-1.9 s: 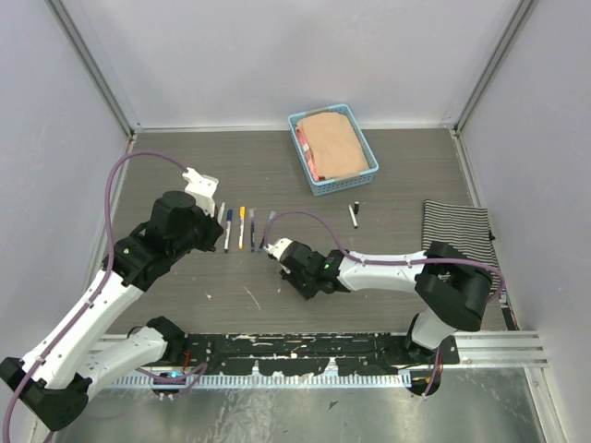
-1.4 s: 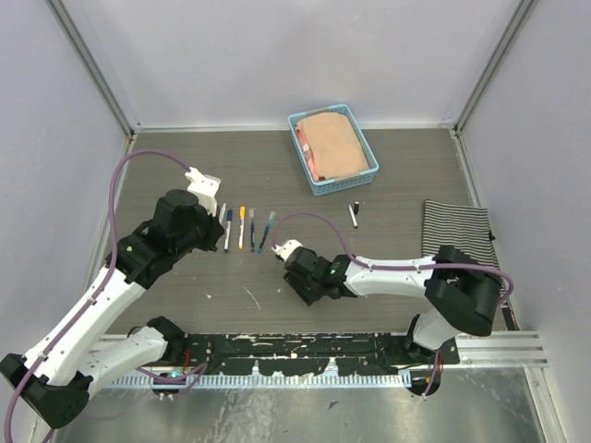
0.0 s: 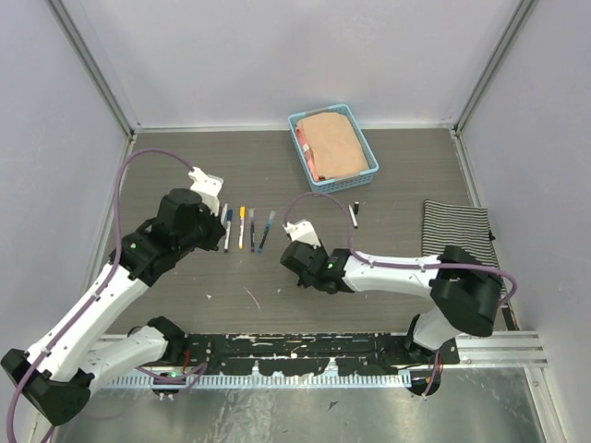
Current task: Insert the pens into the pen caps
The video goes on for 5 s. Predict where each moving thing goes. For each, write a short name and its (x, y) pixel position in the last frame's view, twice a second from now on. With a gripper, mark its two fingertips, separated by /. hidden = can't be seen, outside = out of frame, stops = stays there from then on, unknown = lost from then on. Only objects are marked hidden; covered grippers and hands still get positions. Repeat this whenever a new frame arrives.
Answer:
robot's right gripper: (308, 272)/(320, 266) (300, 275)/(316, 277) (296, 277)/(311, 281) (297, 279)/(307, 282) (298, 278)/(307, 280) (305, 278)/(309, 279) (312, 284)/(316, 283) (313, 294)/(323, 291) (310, 294)/(319, 292) (311, 293)/(316, 292) (305, 269)/(310, 268)

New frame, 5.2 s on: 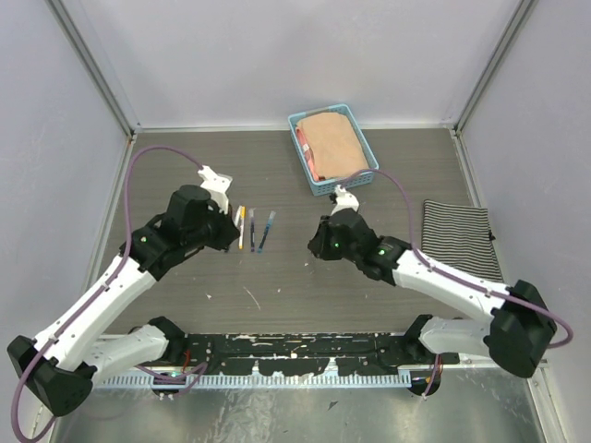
white pen: (235, 221) (292, 240) (302, 237) (307, 236) stops
black pen cap: hidden (331, 224) (327, 216) (323, 212) (322, 212) (320, 213) (320, 213) (320, 214) (319, 215) (318, 217) (315, 220)
robot's left gripper: (237, 232)/(237, 232) (291, 249)/(291, 249) (308, 249)/(308, 249) stops
robot's right gripper: (310, 245)/(314, 245) (329, 222)/(332, 222) (336, 208)/(338, 209) (322, 208)/(324, 208) (318, 210)/(320, 210) (318, 210)/(320, 210) (319, 210)/(321, 210) (319, 210)/(321, 210) (316, 212)/(319, 212) (317, 214)/(319, 214) (314, 218)/(316, 217)

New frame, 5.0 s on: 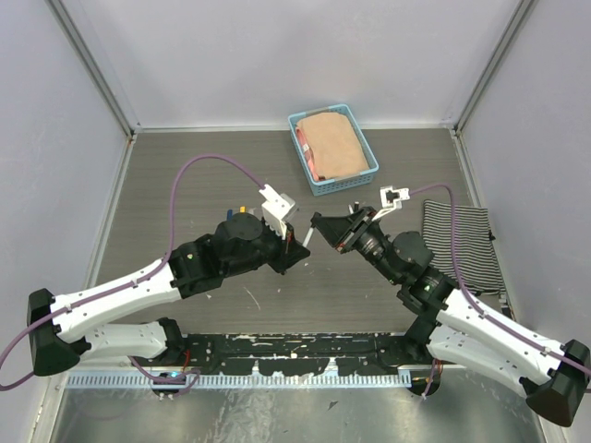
white pen: (307, 238) (306, 238) (306, 234) (305, 234) (305, 233) (305, 233) (304, 232) (299, 233) (297, 234) (296, 236) (294, 238)
robot's left gripper: (308, 250)/(308, 250) (306, 250)/(306, 250) (307, 246)/(307, 246) (306, 245)/(306, 245) (306, 245)/(306, 245) (306, 245)/(306, 245) (305, 244)/(305, 244) (300, 243)/(300, 243) (298, 242)/(298, 242) (296, 243)/(296, 243) (294, 245)/(294, 245)
robot's right gripper: (313, 218)/(315, 218) (310, 220)/(313, 219) (308, 228)/(318, 225) (318, 199)/(334, 200) (305, 204)/(319, 205) (304, 207)/(311, 208) (305, 207)/(308, 207) (300, 209)/(303, 209) (297, 211)/(301, 211) (296, 215)/(300, 215) (293, 217)/(297, 218)

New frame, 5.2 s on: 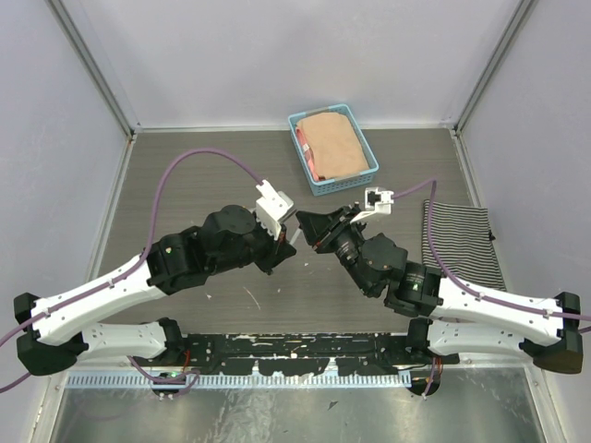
white pen: (294, 239) (305, 223) (306, 215) (291, 220) (282, 226) hidden hidden hidden hidden hidden hidden
black pen cap: (303, 222) (311, 204) (310, 195) (295, 202) (285, 210) hidden hidden hidden hidden hidden hidden
robot's left gripper: (294, 246)/(294, 246) (308, 241)/(308, 241) (315, 226)/(315, 226) (290, 231)/(290, 231) (278, 241)/(278, 241) (285, 242)/(285, 242) (282, 244)/(282, 244) (277, 242)/(284, 244) (279, 244)/(283, 245) (277, 243)/(281, 244) (270, 242)/(280, 244)
robot's right gripper: (295, 217)/(299, 218) (307, 211)/(312, 211) (308, 229)/(325, 226) (310, 235)/(334, 231) (328, 235)/(348, 237) (332, 247)/(352, 249) (329, 251)/(348, 253) (329, 252)/(349, 254) (330, 254)/(350, 256) (331, 254)/(351, 256) (337, 243)/(360, 246)

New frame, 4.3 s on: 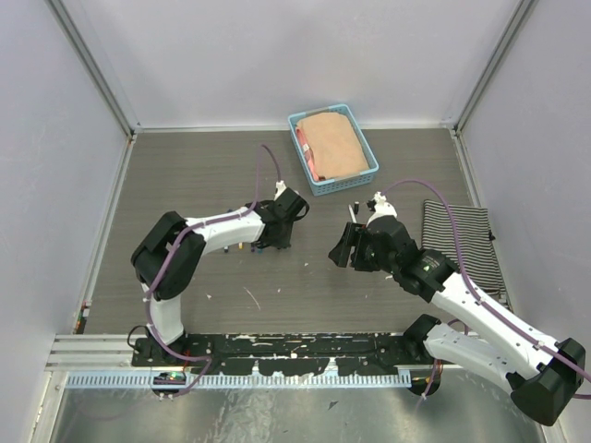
white pen: (353, 216) (353, 216) hidden (353, 216) (353, 216) (352, 216) (345, 220) (319, 238) (308, 235) (297, 233) (294, 232)
robot's left gripper: (278, 243)/(281, 244) (274, 243)/(281, 244) (267, 232)/(278, 234) (258, 235)/(268, 238) (257, 237)/(267, 240) (256, 237)/(267, 241) (254, 234)/(265, 238) (257, 234)/(274, 236) (277, 226)/(293, 227) (286, 228)/(298, 228) (296, 227)/(296, 227)
robot's right gripper: (331, 254)/(351, 256) (336, 252)/(357, 255) (347, 233)/(369, 236) (352, 227)/(367, 228) (350, 220)/(359, 220) (351, 221)/(357, 220) (345, 223)/(348, 222) (320, 243)/(323, 243) (301, 245)/(303, 245) (293, 239)/(295, 239) (291, 237)/(295, 237)

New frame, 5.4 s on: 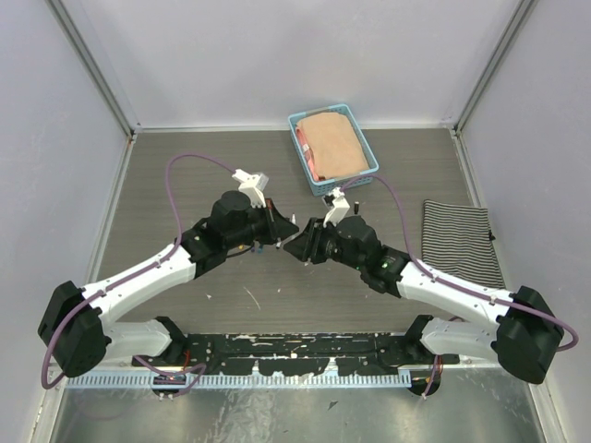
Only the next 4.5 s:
white pen: (294, 231) (293, 231) (291, 230) (286, 233) (273, 237) (270, 242) stops
robot's left gripper: (296, 228)/(296, 228) (292, 227)/(298, 227) (294, 231)/(298, 231) (292, 234)/(292, 234) (275, 238)/(275, 238) (273, 245)/(273, 245) stops
robot's right gripper: (285, 246)/(292, 245) (289, 245)/(291, 245) (289, 243)/(291, 242) (289, 241)/(299, 240) (324, 227)/(337, 226) (355, 208)/(367, 210) (352, 203)/(363, 204) (352, 205)/(361, 206) (354, 208)/(359, 208) (355, 211)/(359, 211)

